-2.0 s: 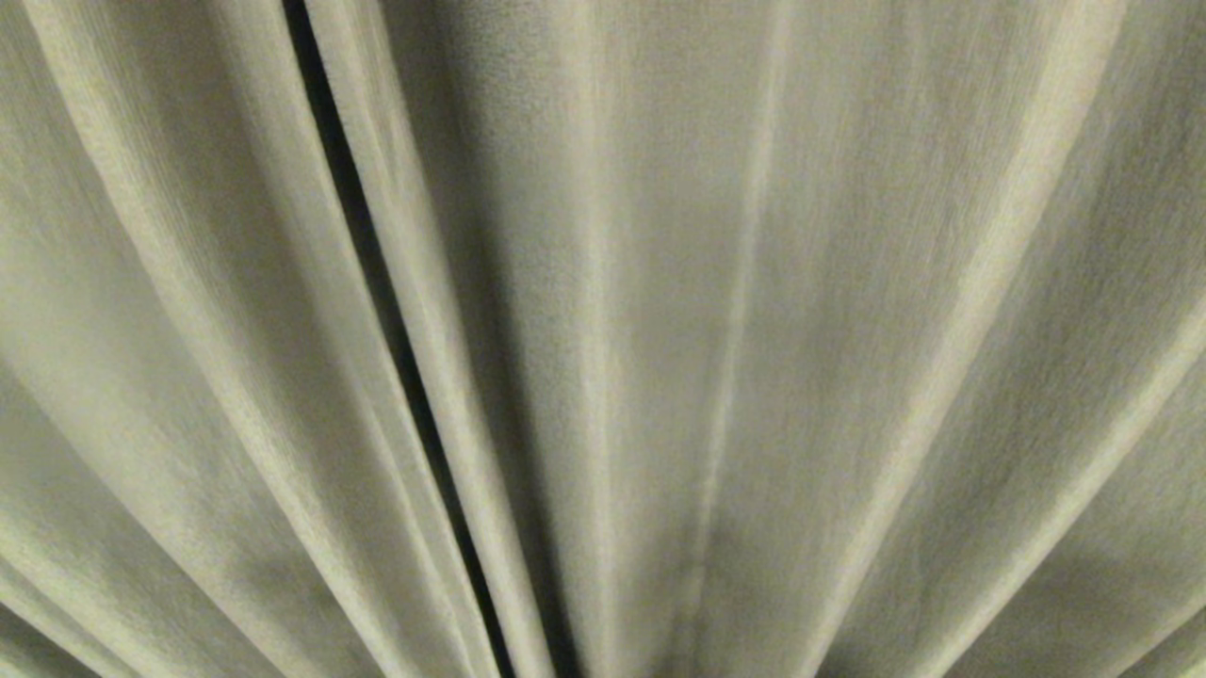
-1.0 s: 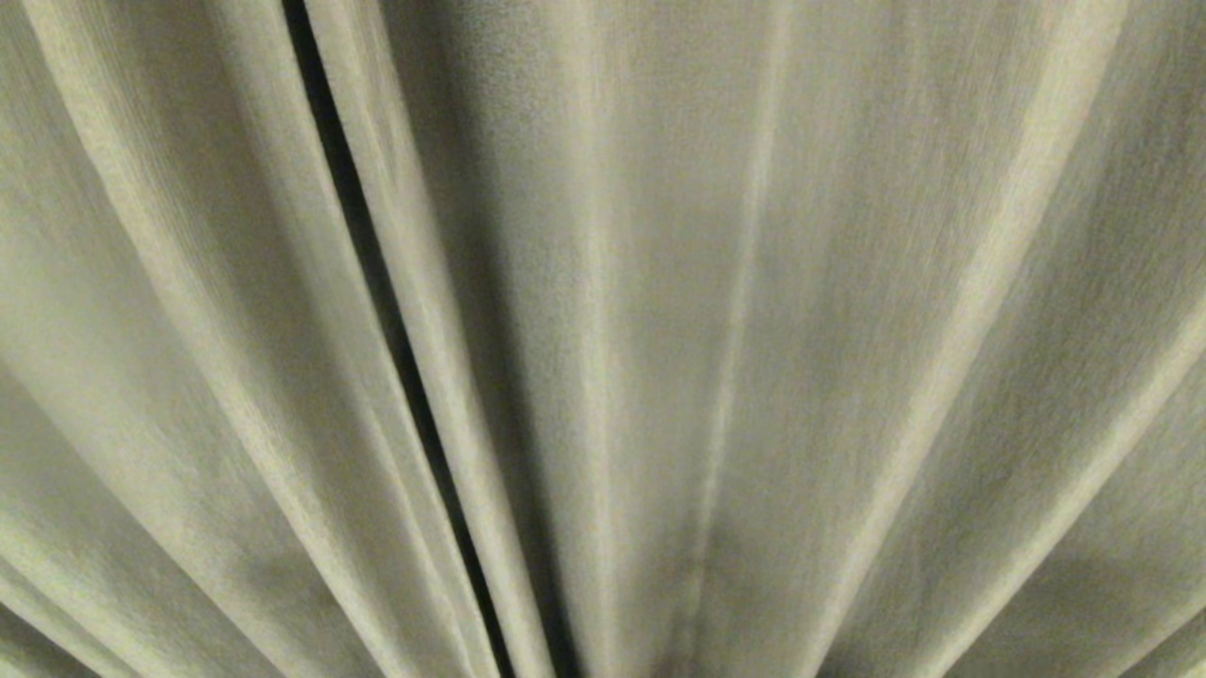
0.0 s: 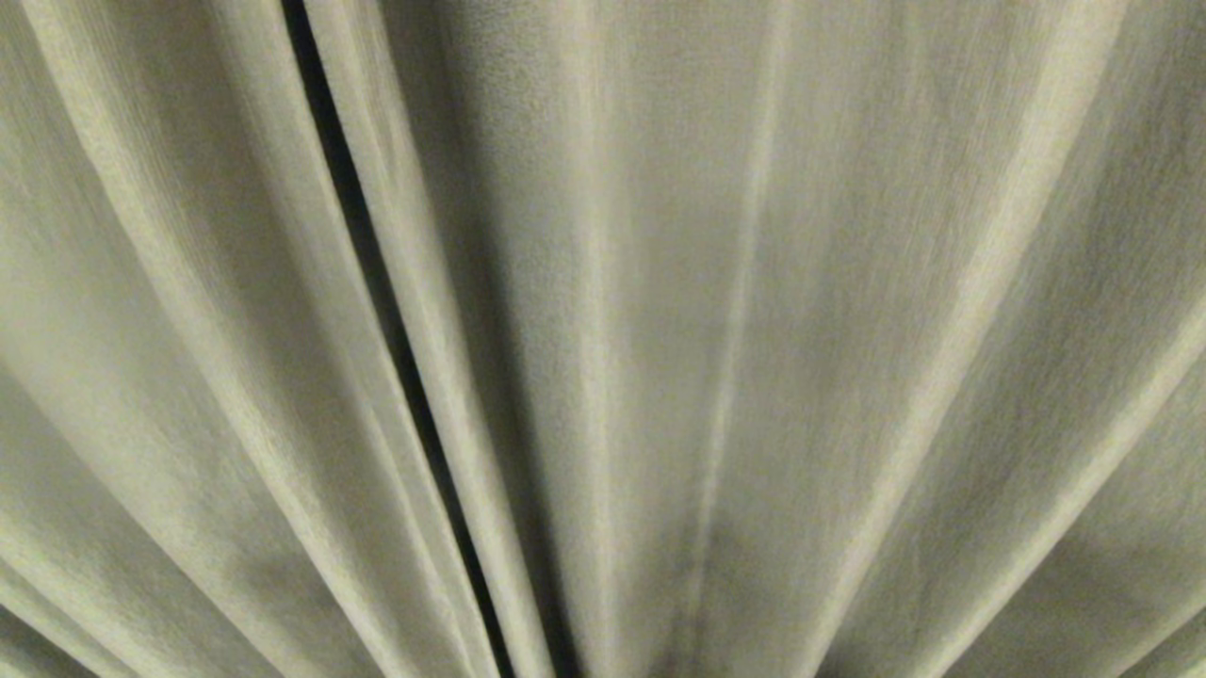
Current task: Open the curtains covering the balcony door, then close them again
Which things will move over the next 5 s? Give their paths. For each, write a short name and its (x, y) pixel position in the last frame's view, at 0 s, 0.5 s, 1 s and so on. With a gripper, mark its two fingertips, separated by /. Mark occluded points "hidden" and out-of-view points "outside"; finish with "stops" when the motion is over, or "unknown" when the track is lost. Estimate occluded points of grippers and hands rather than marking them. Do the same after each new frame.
robot's right gripper: outside outside outside (1088, 201)/(1103, 165) (985, 157)/(1046, 105) (920, 147)/(1015, 92) (834, 132)/(933, 81) (796, 123)/(868, 88) (834, 111)/(838, 109) (874, 80)/(879, 79) (1061, 37)/(1066, 36)

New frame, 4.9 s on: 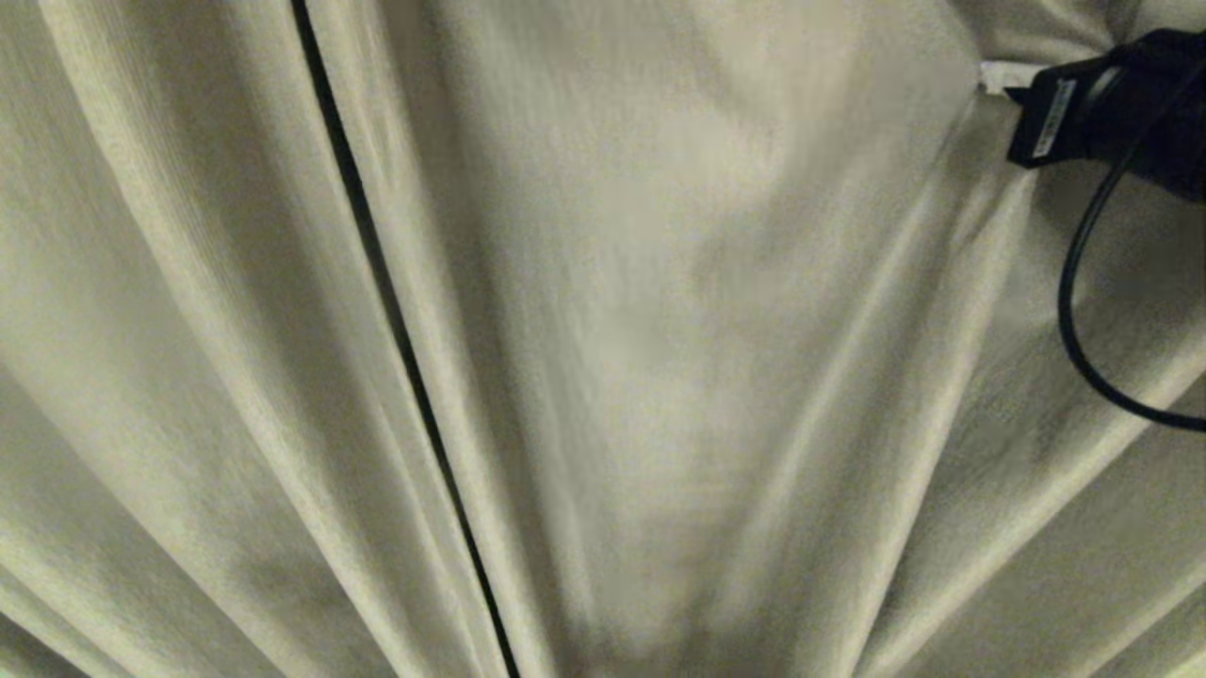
beige heavy curtain: (207, 367) (207, 367) (210, 367) (212, 367) (182, 385) (135, 444) (112, 493) (104, 516) (96, 543) (83, 586) (70, 612)
beige heavy curtain: (812, 326) (835, 326) (877, 328) (920, 331) (942, 336) (955, 341) (940, 344) (968, 356) (1006, 374) (1053, 406) (1090, 481)
white sheer curtain: hidden (245, 358) (249, 358) (253, 358) (251, 358) (237, 360) (216, 363) (216, 362) (221, 361) (232, 360) (234, 360)
robot's right gripper: (997, 50)/(1001, 49) outside outside outside outside outside outside outside outside outside outside

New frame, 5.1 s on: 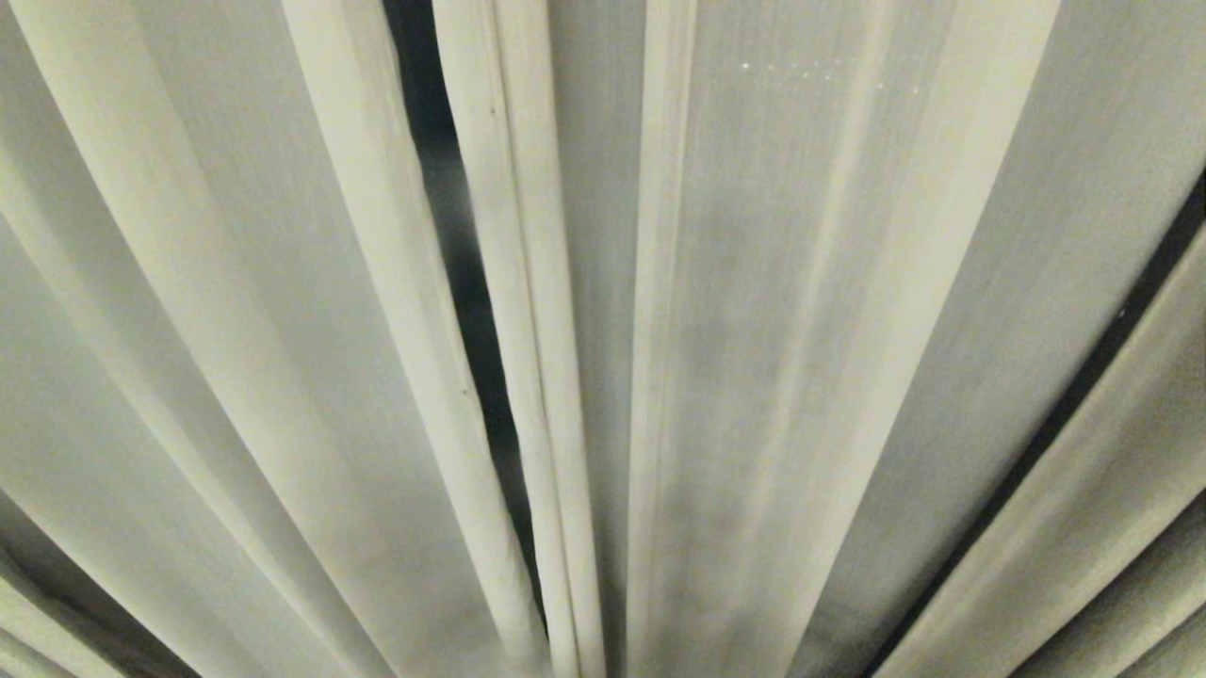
beige heavy curtain: (66, 616) (63, 624) (58, 628) (46, 638) (33, 650) (23, 659) (16, 664) (12, 667) (8, 670) hidden hidden
beige heavy curtain: (1099, 507) (1103, 524) (1117, 566) (1127, 596) (1138, 612) (1154, 630) (1179, 655) stops

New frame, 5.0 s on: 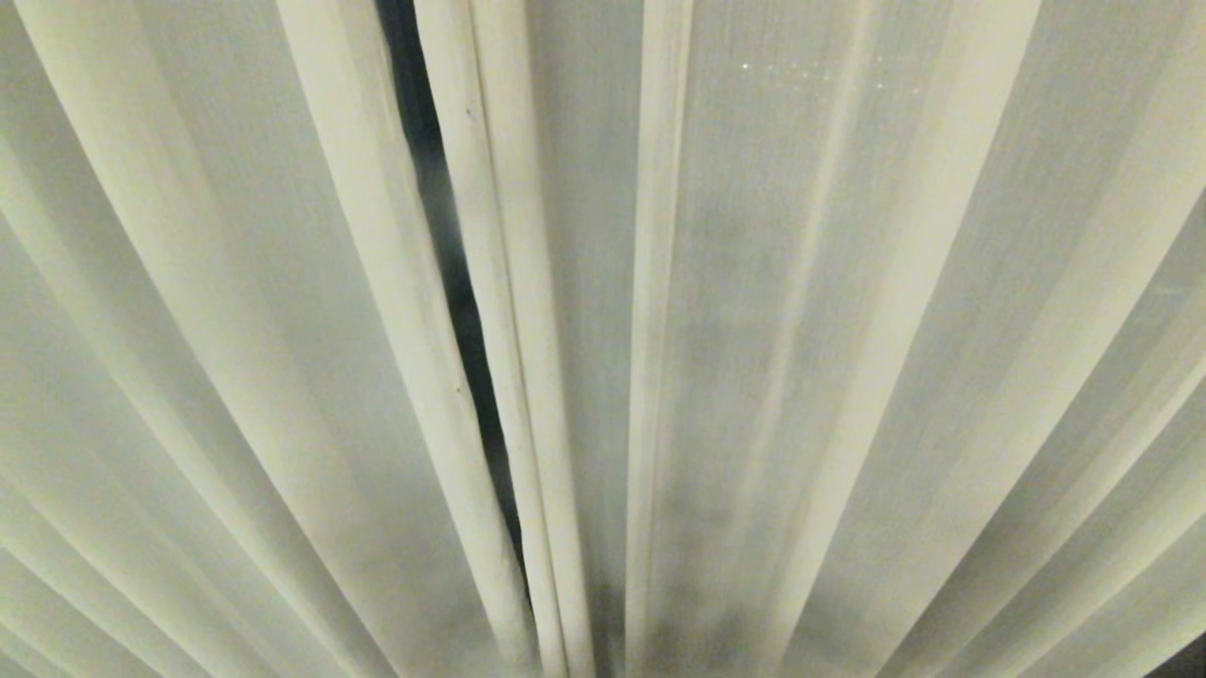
robot's left gripper: outside outside outside outside outside outside outside (61, 464)/(75, 531) (130, 355)/(198, 414) (236, 253)/(326, 285) (316, 201)/(402, 223)

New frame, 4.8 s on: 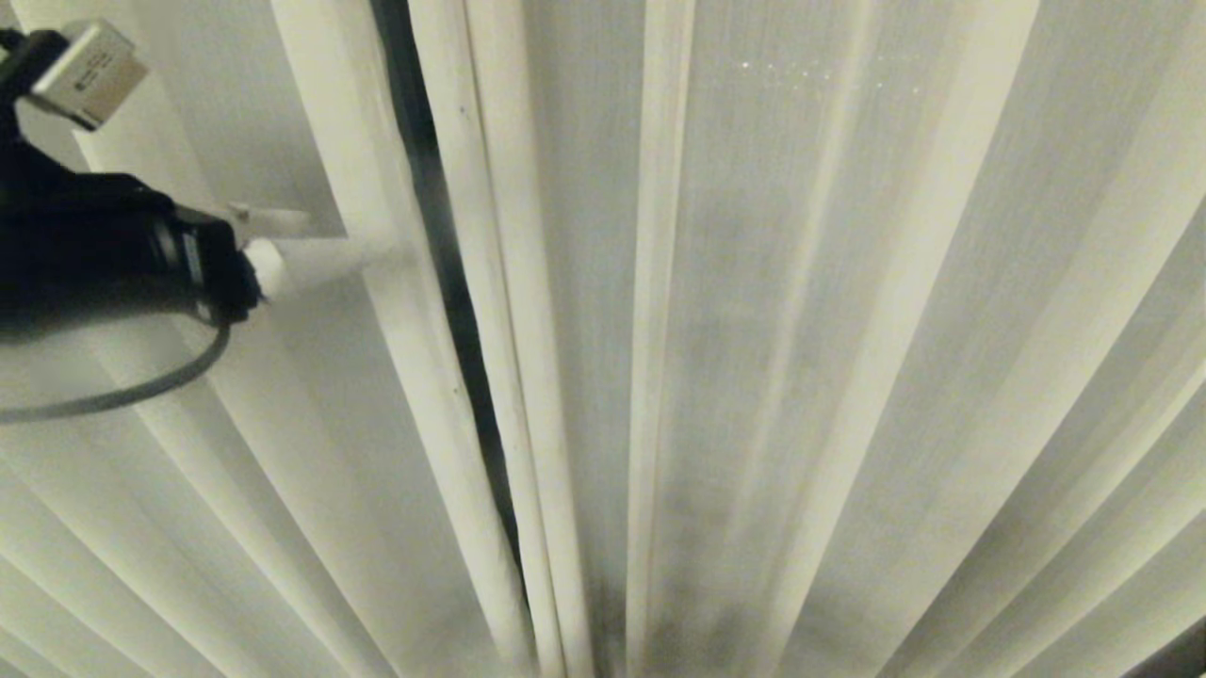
white sheer curtain: (230, 360) (230, 360) (228, 360) (225, 361) (219, 365) (211, 370) (201, 378) (195, 383) stops
white sheer curtain: (839, 330) (839, 330) (839, 330) (839, 330) (839, 330) (839, 330) (839, 330) (839, 330) (839, 330) (846, 331) (887, 337)
robot's left gripper: (291, 221)/(379, 246) (342, 179)/(428, 198) (340, 171)/(435, 190) (320, 164)/(421, 181) (347, 166)/(401, 175) (337, 153)/(341, 154) (286, 125)/(290, 125) (261, 106)/(265, 107) (242, 101)/(246, 101) (234, 109)/(238, 109) (230, 111)/(234, 111)

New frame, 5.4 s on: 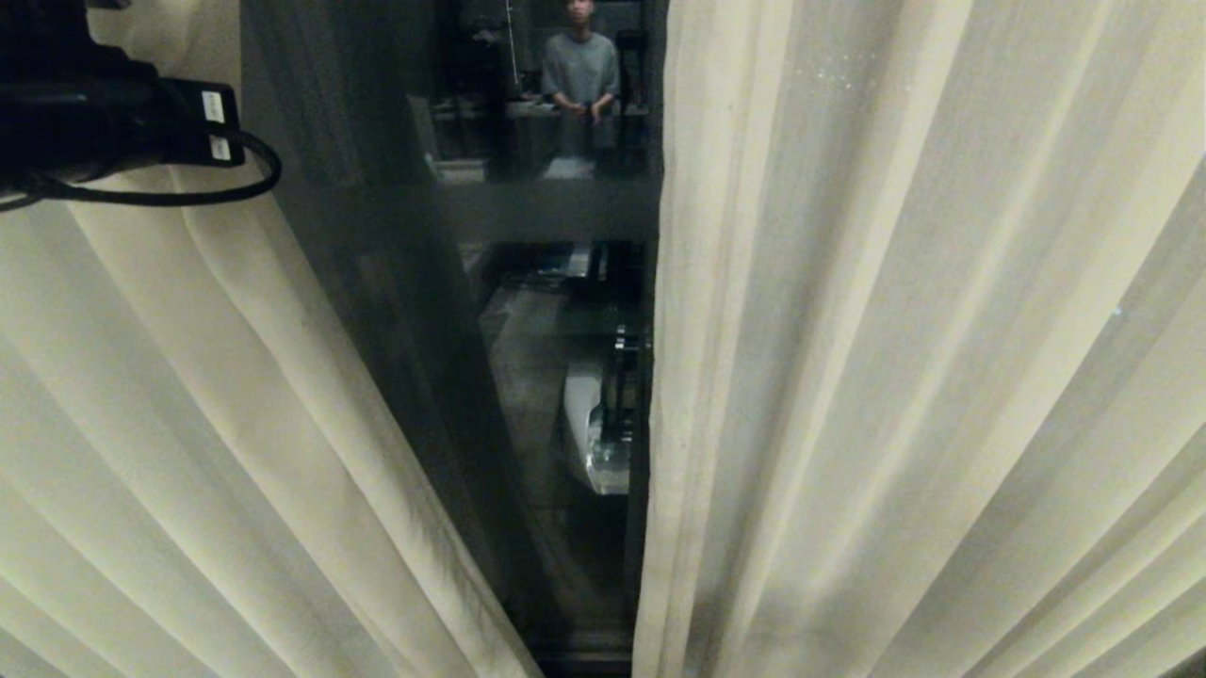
beige heavy curtain: hidden hidden (23, 655) (33, 647) (46, 634) (57, 622) stops
white sheer curtain: (190, 392) (187, 389) (184, 385) (185, 384) (187, 382) (189, 379) (191, 378) (188, 377) (177, 383) (160, 402) (145, 422)
white sheer curtain: (927, 343) (973, 358) (1020, 374) (1064, 401) (1095, 449) (1109, 503) (1116, 536) (1118, 549) stops
robot's left gripper: (218, 112)/(223, 112) (203, 113)/(208, 114) (195, 114)/(199, 114) (194, 114)/(198, 114) (188, 116)/(193, 116) (188, 117)/(193, 117) (188, 118)/(193, 119) (187, 116)/(192, 116) (119, 100)/(124, 100) (29, 104)/(34, 104) outside

